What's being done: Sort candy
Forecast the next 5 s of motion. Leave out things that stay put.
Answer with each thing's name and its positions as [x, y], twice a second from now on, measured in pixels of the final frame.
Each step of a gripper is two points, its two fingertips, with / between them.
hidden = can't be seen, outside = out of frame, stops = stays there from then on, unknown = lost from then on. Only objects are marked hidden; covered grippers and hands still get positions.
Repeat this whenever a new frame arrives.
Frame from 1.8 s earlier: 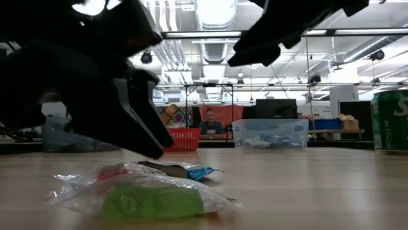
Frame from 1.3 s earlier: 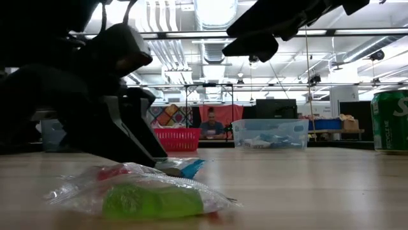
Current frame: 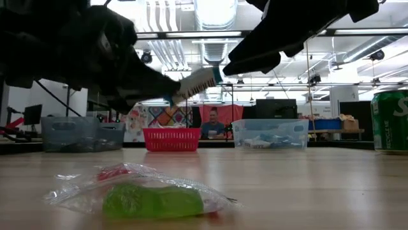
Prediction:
blue and white wrapped chocolate bar: [194, 85] [186, 42] [184, 12] [189, 8] [200, 22] [212, 36] [240, 83] [265, 128] [266, 133] [268, 137] [268, 138]
red gummy in clear wrapper: [116, 175] [116, 175] [116, 175] [116, 175] [116, 175] [116, 175] [116, 175] [116, 175] [116, 175] [116, 175] [129, 172]
robot's left gripper: [178, 90]/[178, 90] [172, 41]/[171, 41] [170, 16]/[169, 16] [178, 1]/[178, 0] [183, 1]/outside [181, 22]/[178, 8] [177, 76]/[179, 67] [175, 88]/[173, 80] [154, 136]/[128, 134] [130, 151]/[90, 151] [122, 185]/[80, 195]
robot's right gripper: [232, 59]/[227, 71] [205, 5]/[206, 25] outside outside outside [207, 11]/[207, 11] [260, 90]/[260, 90] [258, 98]/[265, 98] [250, 81]/[257, 83] [246, 73]/[252, 76] [247, 67]/[252, 71]

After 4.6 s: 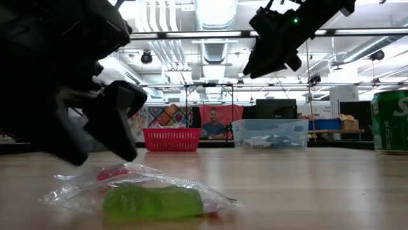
red gummy in clear wrapper: [116, 175] [129, 171] [128, 152] [142, 101] [160, 116] [163, 126] stops
green gummy in clear wrapper: [144, 197] [144, 197] [144, 197] [144, 197] [144, 197] [144, 197] [144, 197] [144, 197] [144, 197] [150, 194] [159, 187]
robot's left gripper: [130, 156]/[86, 157] [120, 186]/[85, 194] [90, 175]/[88, 175] [140, 95]/[140, 95] [165, 104]/[166, 104] [161, 115]/[165, 117] [171, 84]/[172, 78] [135, 86]/[125, 77] [164, 100]/[151, 87] [179, 145]/[146, 143] [139, 191]/[108, 196]
robot's right gripper: [246, 72]/[252, 75] [247, 66]/[252, 71] [248, 63]/[253, 68] [249, 61]/[254, 66] [248, 69]/[253, 73] [249, 70]/[254, 73] [250, 67]/[255, 71] [253, 62]/[257, 68] [265, 82]/[266, 85] [279, 82]/[276, 87] [279, 82]/[276, 87]

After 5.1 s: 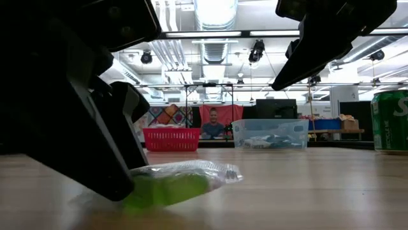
green gummy in clear wrapper: [161, 186] [171, 149] [181, 112] [184, 108] hidden hidden hidden hidden hidden hidden hidden
robot's left gripper: [137, 192]/[114, 196] [128, 145]/[127, 145] [166, 93]/[166, 93] [179, 107]/[179, 107] [176, 111]/[177, 111] [180, 108]/[182, 107] [135, 53]/[135, 52] [87, 19]/[87, 19] [84, 28]/[84, 28] [99, 55]/[99, 55] [99, 56]/[99, 56]
robot's right gripper: [279, 82]/[276, 87] [278, 81]/[275, 86] [273, 79]/[271, 84] [268, 77]/[268, 81] [266, 77]/[266, 81] [264, 80]/[264, 81] [263, 63]/[262, 66] [289, 52]/[286, 57] [314, 57]/[310, 62] [334, 24]/[327, 28] [330, 30]/[326, 33]

